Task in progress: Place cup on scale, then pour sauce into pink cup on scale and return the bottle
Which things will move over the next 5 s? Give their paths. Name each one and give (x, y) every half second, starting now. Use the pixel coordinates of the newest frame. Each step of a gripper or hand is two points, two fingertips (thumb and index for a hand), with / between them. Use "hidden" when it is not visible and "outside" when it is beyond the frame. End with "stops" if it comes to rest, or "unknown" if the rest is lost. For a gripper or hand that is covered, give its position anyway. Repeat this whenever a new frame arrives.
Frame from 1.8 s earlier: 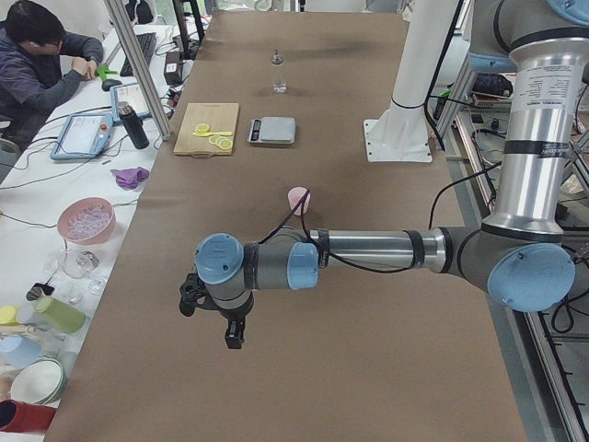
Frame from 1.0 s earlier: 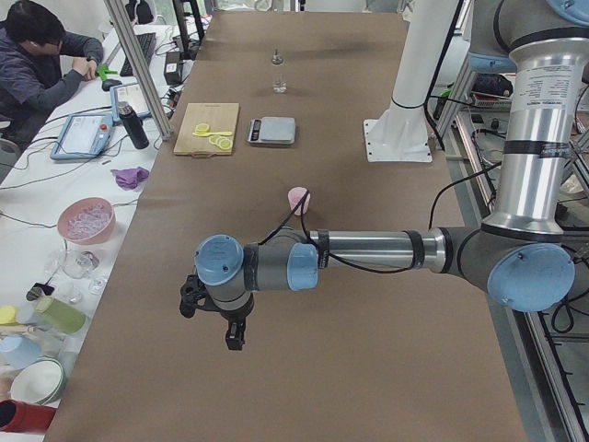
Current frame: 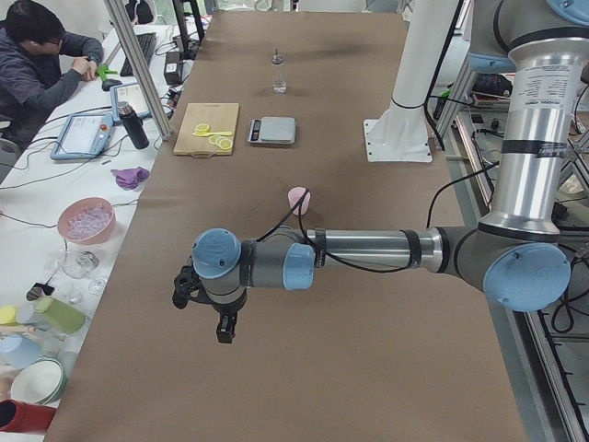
hand (person's right) on the left: (88, 62)/(90, 73) (88, 58)/(91, 72) (87, 54)/(92, 72) (87, 50)/(93, 71) (72, 61)/(77, 78) (57, 73)/(62, 85) (43, 85)/(46, 92) (34, 87)/(38, 94) (29, 90)/(33, 98) (29, 95)/(33, 102) outside
hand (person's left) on the right: (90, 67)/(92, 77) (90, 67)/(92, 77) (90, 67)/(91, 77) (90, 67)/(91, 77) (79, 72)/(83, 80) (68, 78)/(74, 83) (56, 83)/(65, 86) (54, 71)/(63, 73) (52, 63)/(62, 66) (52, 64)/(65, 68) outside
robot's left gripper: (228, 333)/(236, 298) (207, 300)/(220, 267) (206, 249)/(225, 222) (225, 222)/(241, 197) (249, 213)/(260, 192) (271, 209)/(280, 190) (283, 208)/(290, 192) (291, 207)/(297, 195) (294, 210)/(298, 202) stops

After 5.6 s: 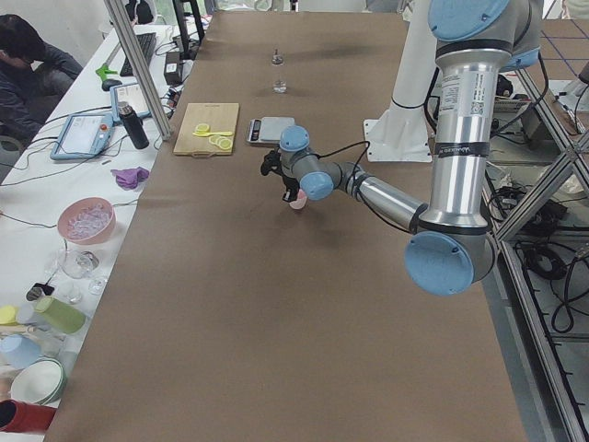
pink cup: (297, 195) (293, 184) (283, 157) (275, 135) (274, 127) (272, 119) stops
robot's left gripper: (294, 200)/(294, 199) (287, 181)/(287, 180) (279, 149)/(279, 149) (273, 129)/(274, 129) (275, 118)/(275, 118) (274, 116)/(274, 115) (270, 120)/(270, 119) (270, 119)/(270, 119) (271, 119)/(271, 118) (273, 117)/(273, 117) (275, 118)/(275, 117)

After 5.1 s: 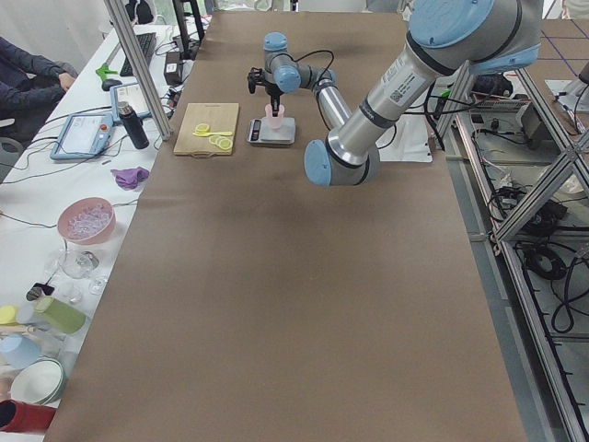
robot's left gripper: (276, 118)/(276, 117) (276, 117)/(276, 117) (276, 120)/(276, 111) (277, 117)/(278, 101) (261, 128)/(266, 113) (227, 177)/(240, 159) (214, 265)/(229, 239) (223, 310)/(237, 279) (225, 315)/(239, 283) stops
robot's right gripper: (298, 11)/(296, 3) (298, 11)/(296, 3) (298, 11)/(296, 3) (297, 11)/(294, 3) (294, 12)/(290, 5) (294, 15)/(287, 9) (293, 23)/(287, 18) (295, 30)/(289, 25) (298, 43)/(288, 38) (295, 52)/(283, 48) (290, 64)/(277, 61)

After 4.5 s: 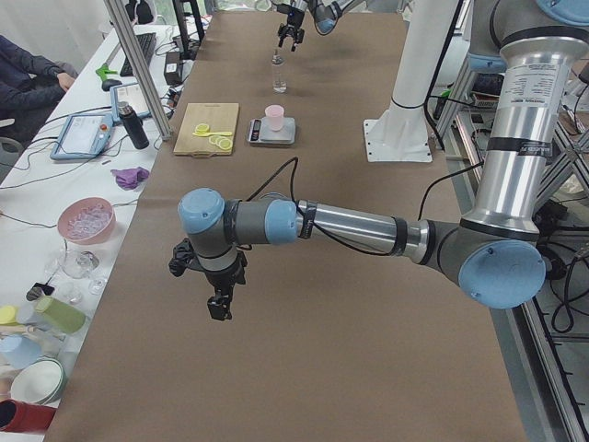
clear glass sauce bottle: (279, 74) (279, 74) (279, 74) (279, 74) (279, 74) (279, 74) (279, 74) (280, 74) (276, 71) (272, 68) (267, 66)
robot's left gripper: (228, 317)/(242, 286) (228, 318)/(241, 286) (228, 318)/(241, 286) (228, 318)/(241, 286) (228, 318)/(241, 286) (228, 318)/(241, 286) (228, 318)/(241, 286) (228, 318)/(241, 286) (228, 318)/(242, 287) (239, 323)/(251, 291) (263, 327)/(273, 294)
robot's right gripper: (294, 52)/(283, 48) (290, 64)/(277, 61) (292, 71)/(278, 68) (290, 75)/(276, 72) (289, 77)/(275, 74) (289, 80)/(275, 77) (289, 81)/(274, 78) (286, 83)/(276, 80) (285, 82)/(274, 79) (279, 79)/(269, 76) (275, 75)/(265, 72)

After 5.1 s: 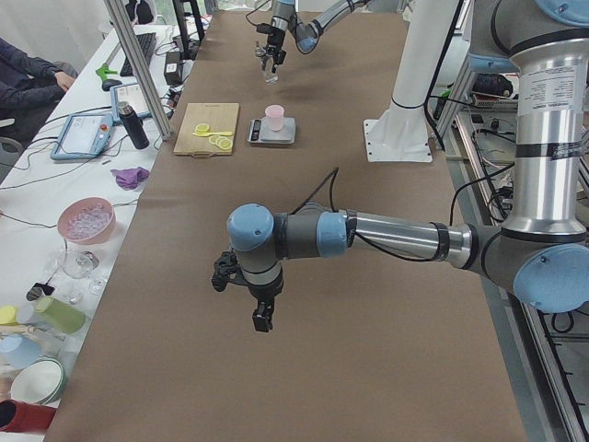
clear glass sauce bottle: (267, 65) (265, 67) (265, 69) (269, 74) (273, 77) (276, 79) stops
robot's left gripper: (268, 327)/(277, 294) (290, 332)/(296, 298) (295, 336)/(301, 302) (297, 338)/(302, 304) (299, 343)/(304, 308) (302, 347)/(305, 312) (304, 352)/(307, 316) (305, 353)/(308, 318) (306, 355)/(309, 320) stops
robot's right gripper: (274, 74)/(265, 72) (272, 74)/(263, 70) (272, 79)/(263, 73) (277, 82)/(267, 75) (281, 86)/(270, 77) (284, 86)/(274, 78) (288, 85)/(277, 76) (289, 81)/(279, 72) (292, 74)/(281, 65) (294, 75)/(282, 67) (291, 80)/(279, 72)

